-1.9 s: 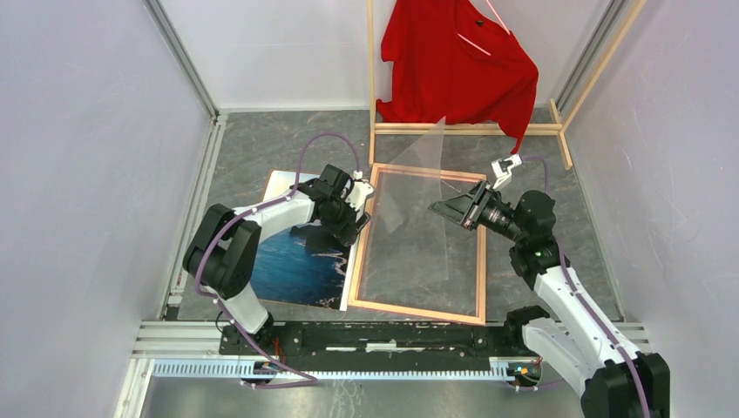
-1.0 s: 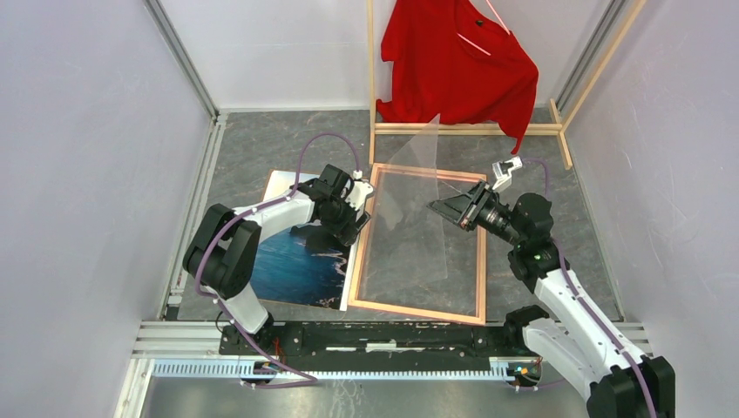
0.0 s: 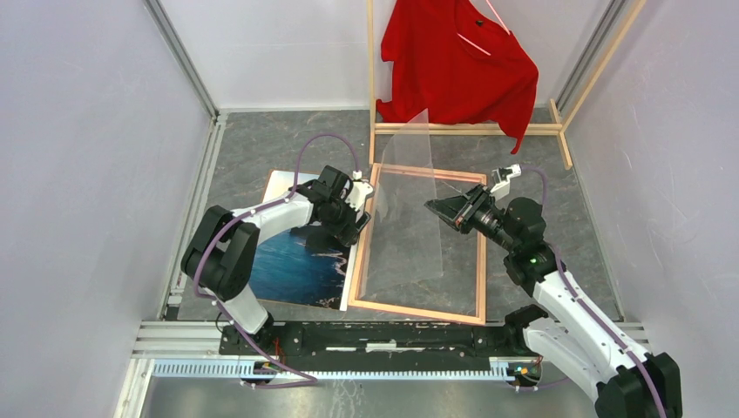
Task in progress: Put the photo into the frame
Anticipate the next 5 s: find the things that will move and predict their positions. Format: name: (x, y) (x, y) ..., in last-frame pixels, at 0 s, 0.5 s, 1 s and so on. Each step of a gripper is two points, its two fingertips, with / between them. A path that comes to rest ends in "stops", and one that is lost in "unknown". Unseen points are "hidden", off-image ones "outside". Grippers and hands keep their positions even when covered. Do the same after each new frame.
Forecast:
clear plastic sheet: (402, 216) (416, 227) (419, 233) (421, 237) stops
robot's left gripper: (338, 225)/(356, 242) (337, 225)/(355, 242) (337, 225)/(355, 242) (337, 225)/(355, 242) (337, 225)/(355, 242) (337, 225)/(355, 242) (337, 225)/(355, 243) (335, 224)/(354, 242) (338, 233)/(355, 252) (350, 228)/(367, 247) (346, 208)/(364, 227)
robot's right gripper: (426, 203)/(427, 204) (431, 212)/(441, 221) (428, 225)/(452, 234) (435, 239)/(462, 243) (441, 243)/(471, 245) (447, 244)/(478, 245) (449, 244)/(479, 245) (468, 230)/(499, 236) (466, 223)/(494, 232) (461, 216)/(485, 227) (462, 203)/(485, 216)

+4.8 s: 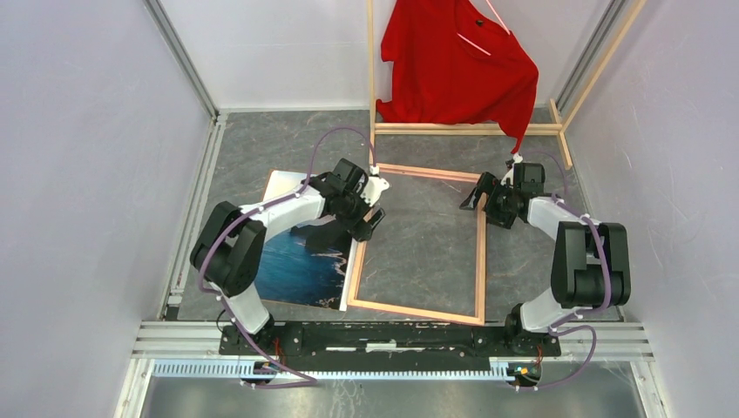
clear plastic sheet: (423, 241) (423, 241) (424, 238) (432, 237) (435, 237) stops
wooden picture frame: (423, 241) (423, 241) (424, 238) (432, 237) (435, 237) stops
robot's left gripper: (352, 218)/(369, 237) (331, 218)/(349, 237) (341, 225)/(357, 246) (350, 218)/(366, 238) (349, 209)/(367, 231) (252, 151)/(284, 163) (221, 177)/(254, 182) (227, 207)/(258, 211) (226, 211)/(256, 216) (235, 208)/(263, 215) (245, 213)/(271, 219)
robot's right gripper: (462, 206)/(485, 219) (463, 198)/(485, 212) (463, 190)/(483, 205) (470, 186)/(490, 201) (483, 187)/(507, 203) (418, 176)/(445, 181) (329, 198)/(360, 191) (339, 232)/(368, 223) (345, 228)/(373, 224) (336, 221)/(364, 220) (335, 217)/(362, 219)

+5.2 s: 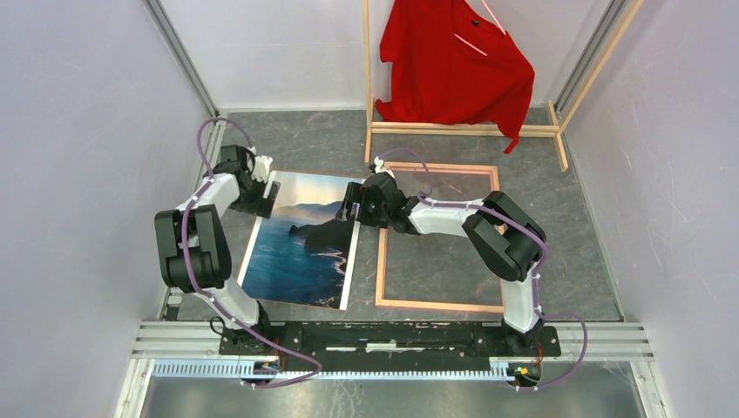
robot's left gripper: (242, 209)/(268, 216) (226, 199)/(253, 206) (229, 209)/(255, 216) stops
robot's right gripper: (339, 216)/(365, 220) (340, 214)/(365, 220) (340, 215)/(364, 220) (337, 218)/(360, 223) (337, 221)/(360, 226) (337, 222)/(359, 226) (335, 221)/(357, 224) (313, 212)/(336, 211) (323, 221)/(346, 219) (338, 219)/(358, 220) (341, 212)/(363, 213)

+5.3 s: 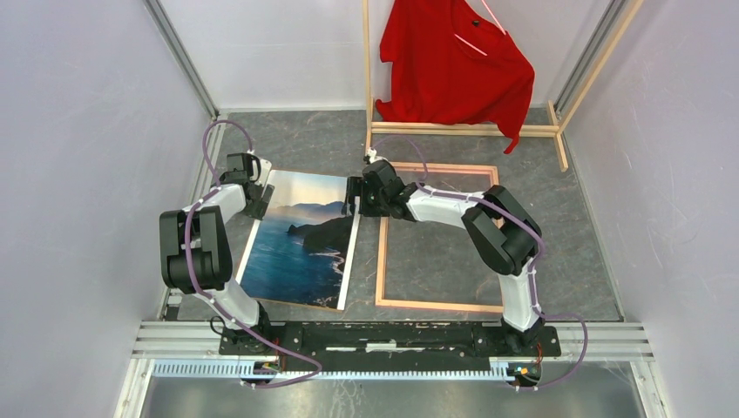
robot's left gripper: (232, 207)/(257, 215) (232, 207)/(257, 215) (232, 207)/(256, 215) (232, 207)/(257, 215) (233, 206)/(257, 215) (239, 207)/(262, 217) (249, 210)/(272, 221) (243, 209)/(267, 220) (227, 216)/(252, 225) stops
robot's right gripper: (344, 210)/(367, 210) (340, 213)/(363, 212) (338, 216)/(361, 214) (330, 218)/(354, 213) (334, 212)/(358, 209) (349, 219)/(375, 217) (342, 220)/(366, 222) (338, 222)/(360, 226) (340, 225)/(363, 228) (337, 258)/(360, 260) (329, 261)/(351, 265)

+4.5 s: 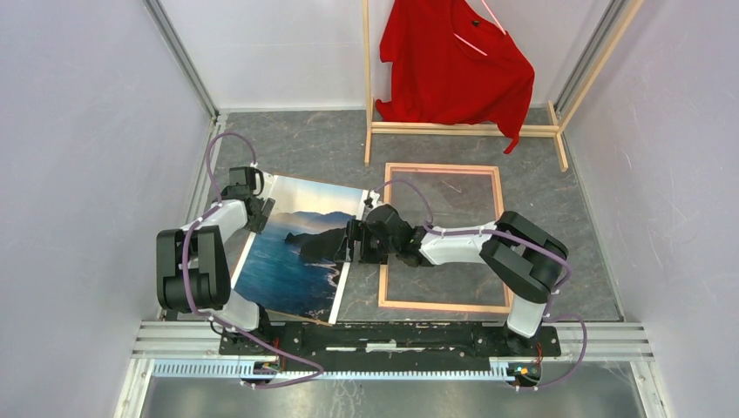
seascape photo: (301, 247) (301, 247) (301, 247) (301, 247) (300, 246) (299, 246) (298, 245) (305, 237) (379, 160) (466, 128) (450, 184)
robot's left gripper: (228, 218)/(253, 228) (228, 218)/(253, 228) (229, 218)/(253, 228) (229, 218)/(253, 228) (229, 218)/(253, 228) (229, 218)/(253, 228) (229, 218)/(253, 228) (231, 216)/(259, 228) (235, 201)/(264, 211) stops
robot's right gripper: (336, 259)/(359, 260) (329, 261)/(351, 265) (329, 262)/(350, 265) (329, 262)/(350, 265) (327, 260)/(348, 263) (324, 256)/(343, 260) (322, 255)/(338, 259) (337, 251)/(337, 251) (399, 188)/(399, 188) (485, 166)/(485, 166) (445, 215)/(445, 215)

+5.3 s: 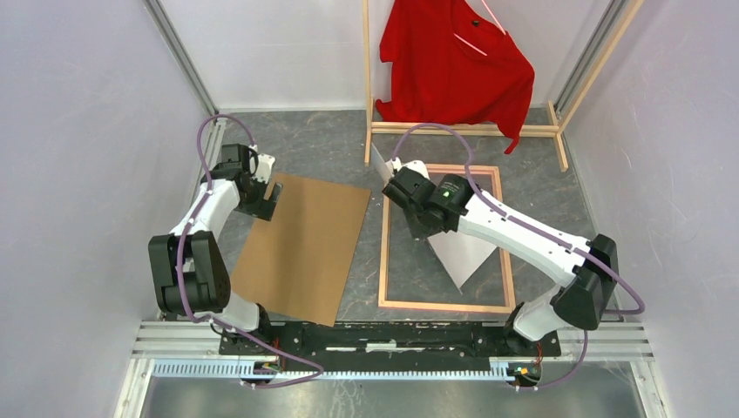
seascape photo: (440, 219) (442, 227) (435, 230) (428, 228) (424, 234) (418, 239) (418, 240) (418, 240) (419, 240) (414, 237) (400, 230)
robot's right gripper: (423, 230)/(423, 230) (429, 248)/(429, 248) (409, 237)/(409, 237) (394, 230)/(394, 230) (381, 240)/(400, 239) (358, 251)/(379, 238) (355, 246)/(369, 230) (357, 247)/(366, 233) (362, 243)/(368, 232) (367, 235)/(368, 233) (356, 210)/(356, 210)

